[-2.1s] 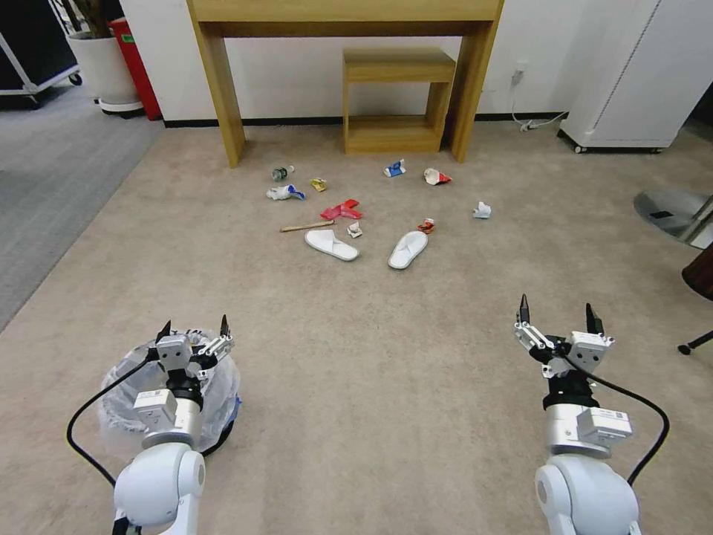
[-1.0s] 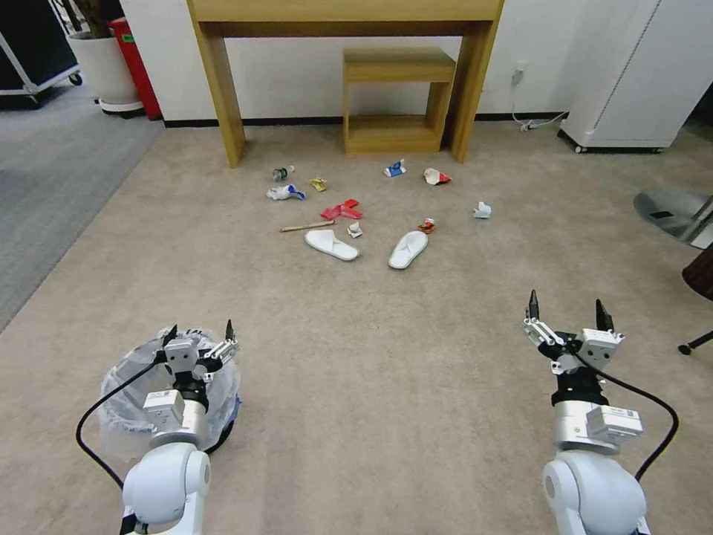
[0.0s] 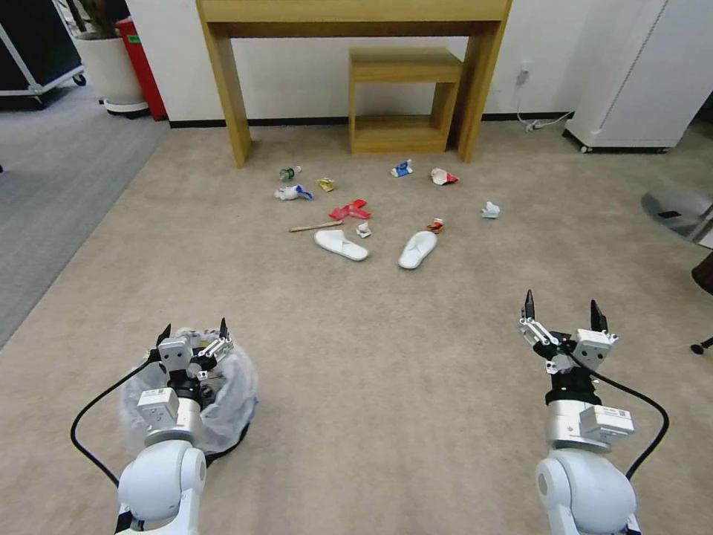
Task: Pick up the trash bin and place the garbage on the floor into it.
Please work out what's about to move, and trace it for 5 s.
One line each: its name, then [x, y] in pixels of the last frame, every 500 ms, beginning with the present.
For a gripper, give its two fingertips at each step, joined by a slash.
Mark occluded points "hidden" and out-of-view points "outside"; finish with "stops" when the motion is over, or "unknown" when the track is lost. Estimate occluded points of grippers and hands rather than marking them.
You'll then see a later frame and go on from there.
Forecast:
trash bin with white liner: [189, 395] [242, 394] [249, 393] [246, 400] [242, 408] [241, 411] [241, 411] [239, 412] [237, 412] [241, 410] [243, 399]
white slipper: [418, 250] [447, 251] [449, 251] stops
white slipper: [341, 245] [370, 245] [372, 245] [371, 248] stops
robot's left gripper: [172, 329]/[225, 322] [173, 330]/[225, 323] [176, 336]/[228, 329] [176, 338]/[228, 330] [171, 340]/[223, 332] [158, 383]/[208, 374] [160, 425]/[210, 414] [159, 426]/[205, 415] [174, 422]/[196, 417] [186, 421]/[186, 420] [192, 403]/[192, 403]

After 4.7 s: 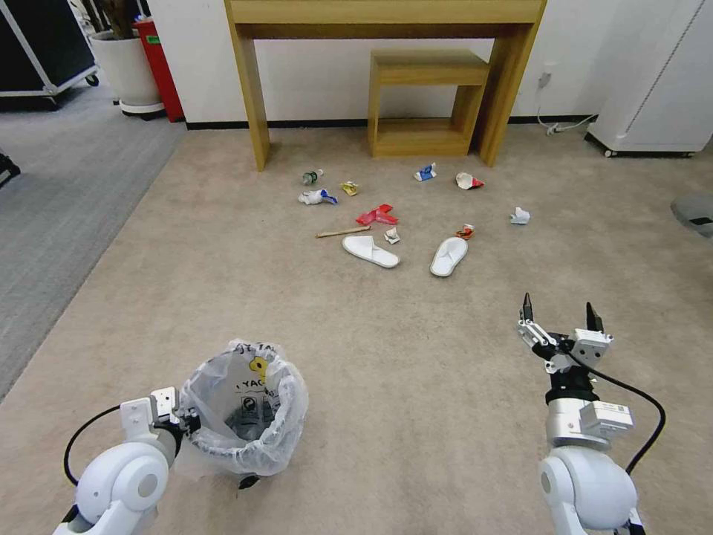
trash bin with white liner: [244, 408] [242, 393] [239, 378] stops
white slipper: [449, 256] [449, 256] [449, 256] [449, 256] [449, 257] [452, 266] [459, 290] [468, 318] [478, 344] [479, 350] [464, 350]
white slipper: [371, 252] [371, 252] [371, 252] [371, 252] [371, 253] [371, 261] [372, 285] [375, 311] [379, 336] [377, 342] [362, 342]
robot's left gripper: [189, 417]/[190, 417] [191, 387]/[191, 386] [188, 372]/[188, 372] stops

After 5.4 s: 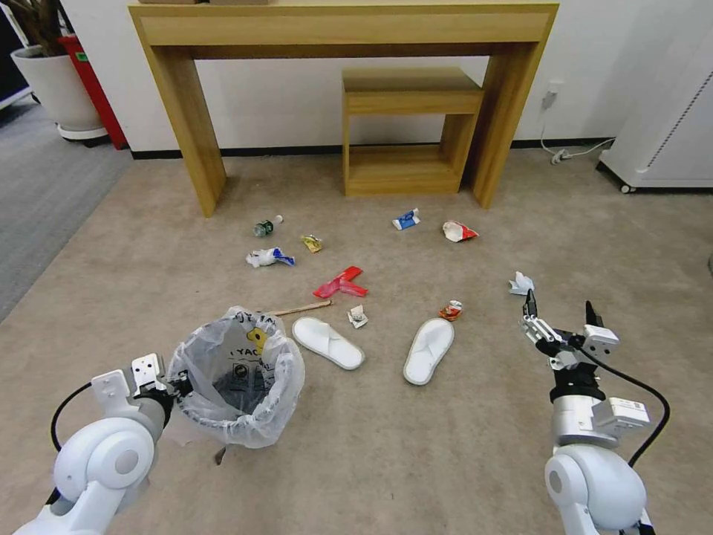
trash bin with white liner: [236, 378] [230, 379] [224, 381] [224, 380] [223, 379] [219, 380] [215, 382] [213, 385] stops
white slipper: [429, 351] [433, 351] [433, 356] [436, 370] [440, 383] [441, 390] stops
white slipper: [328, 343] [333, 342] [332, 347] [331, 361] [332, 373] stops
robot's left gripper: [185, 374]/[185, 373] [180, 374]/[180, 374] [174, 377]/[174, 377] [174, 377]/[174, 377] [173, 375]/[173, 375] [169, 376]/[169, 376] [163, 379]/[163, 379] [161, 383]/[161, 383] [165, 384]/[165, 384] stops
robot's right gripper: [590, 305]/[532, 292] [590, 302]/[531, 290] [589, 304]/[529, 294] [588, 305]/[528, 294] [585, 306]/[525, 295] [585, 306]/[525, 295] [585, 305]/[526, 294] [568, 312]/[512, 301] [526, 357]/[485, 335] [481, 385]/[447, 364] [462, 382]/[430, 364]

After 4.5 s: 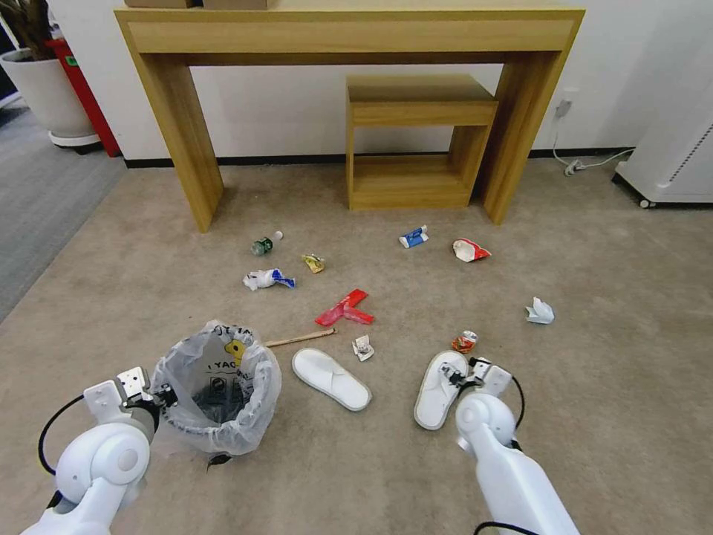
trash bin with white liner: [217, 389] [216, 388] [215, 387] [217, 387] [218, 386] [218, 386] [226, 383] [233, 379] [239, 375] stops
white slipper: [441, 390] [441, 390] [441, 390] [442, 391] [441, 388] [439, 379] [411, 279] [345, 229] [258, 233] [197, 288] [199, 323]
robot's left gripper: [166, 387]/[167, 387] [163, 388]/[163, 388] [163, 387]/[163, 387] [165, 388]/[166, 388] [169, 387]/[170, 387] [168, 385]/[168, 385] [178, 382]/[178, 382] [182, 378]/[182, 378] [194, 371]/[194, 371] stops
robot's right gripper: [481, 385]/[447, 364] [462, 382]/[430, 364] [451, 379]/[428, 367] [448, 380]/[439, 376] [446, 381]/[446, 381] [440, 367]/[440, 367] [422, 267]/[421, 267] [357, 227]/[357, 227] [264, 238]/[264, 238] [198, 300]/[198, 300] [209, 325]/[209, 325]

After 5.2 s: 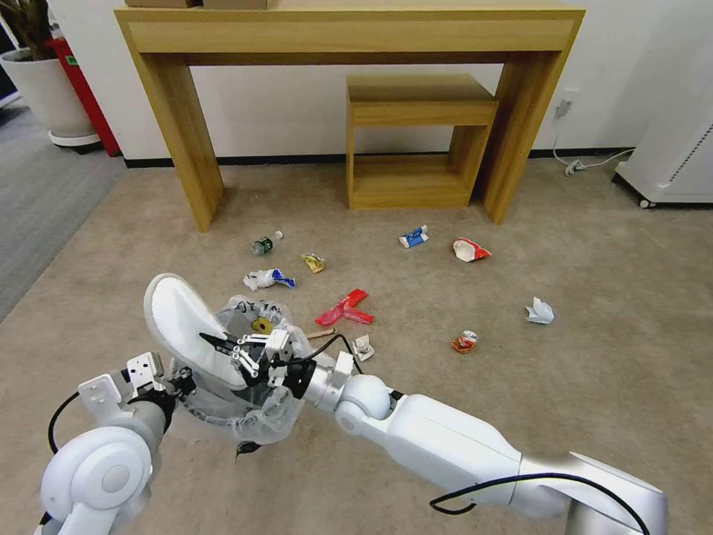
trash bin with white liner: [239, 371] [237, 372] [236, 372] [230, 374] [226, 380] [223, 387] [222, 387] [215, 388] stops
white slipper: [197, 332] [187, 346] [225, 397] [221, 398] [216, 403] [212, 410] [211, 410] [207, 412] stops
robot's left gripper: [189, 369]/[190, 369] [188, 370]/[188, 370] [187, 372]/[187, 371] [179, 374]/[180, 374] [175, 380]/[176, 380] [171, 388]/[171, 387] [171, 389]/[172, 389] [165, 393]/[165, 393] stops
robot's right gripper: [204, 334]/[204, 334] [197, 342]/[194, 347] [218, 317]/[197, 348] [287, 253]/[249, 277] [388, 234]/[351, 252] [416, 254]/[379, 265] [384, 316]/[348, 325] [345, 348]/[313, 362] [351, 350]/[321, 365] [348, 357]/[320, 374] [337, 358]/[309, 376]

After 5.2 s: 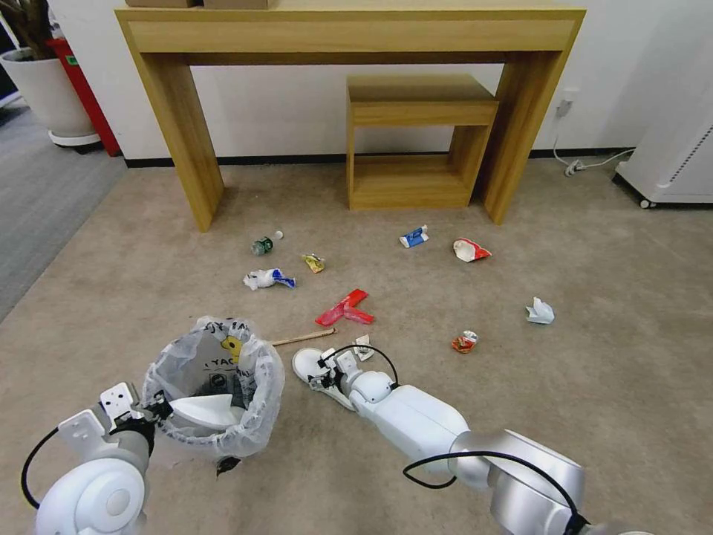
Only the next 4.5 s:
white slipper: [206, 411] [205, 409] [206, 409] [203, 411] [207, 411] [215, 408] [205, 372] [195, 336] [190, 329] [187, 340]
white slipper: [331, 379] [330, 380] [331, 381] [325, 367] [320, 291] [239, 263] [219, 288] [199, 312] [190, 329] [187, 340]
robot's left gripper: [162, 394]/[162, 394] [159, 392]/[160, 391] [161, 392]/[161, 392] [157, 395]/[157, 395] [161, 395]/[162, 394] [171, 389]/[171, 389] [173, 386]/[174, 386] [170, 384]/[171, 384] stops
robot's right gripper: [335, 358]/[307, 375] [326, 360]/[312, 370] [328, 370]/[327, 370] [322, 354]/[322, 354] [324, 282]/[324, 282] [250, 259]/[250, 259] [196, 293]/[196, 293] [196, 312]/[196, 312] [200, 325]/[199, 325] [193, 336]/[192, 336]

